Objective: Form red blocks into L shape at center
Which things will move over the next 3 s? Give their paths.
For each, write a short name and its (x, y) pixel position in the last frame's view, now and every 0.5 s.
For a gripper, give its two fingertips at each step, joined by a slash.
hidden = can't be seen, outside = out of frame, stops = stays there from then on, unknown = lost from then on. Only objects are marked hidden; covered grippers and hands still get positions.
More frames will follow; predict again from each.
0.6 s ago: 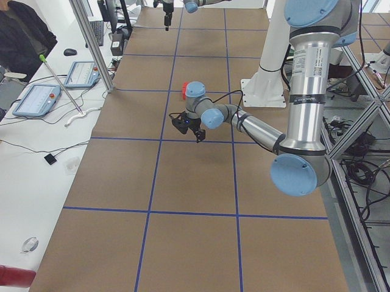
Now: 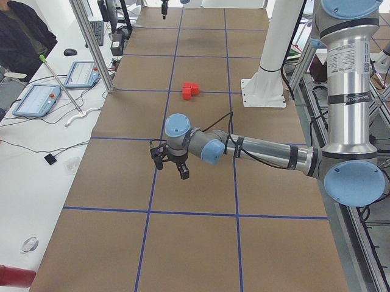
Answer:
robot's left gripper: (183, 176)/(176, 159) (167, 198)/(165, 177) (152, 192)/(153, 170) (145, 185)/(146, 164) (143, 177)/(144, 157) (142, 174)/(144, 153) (144, 174)/(145, 153)

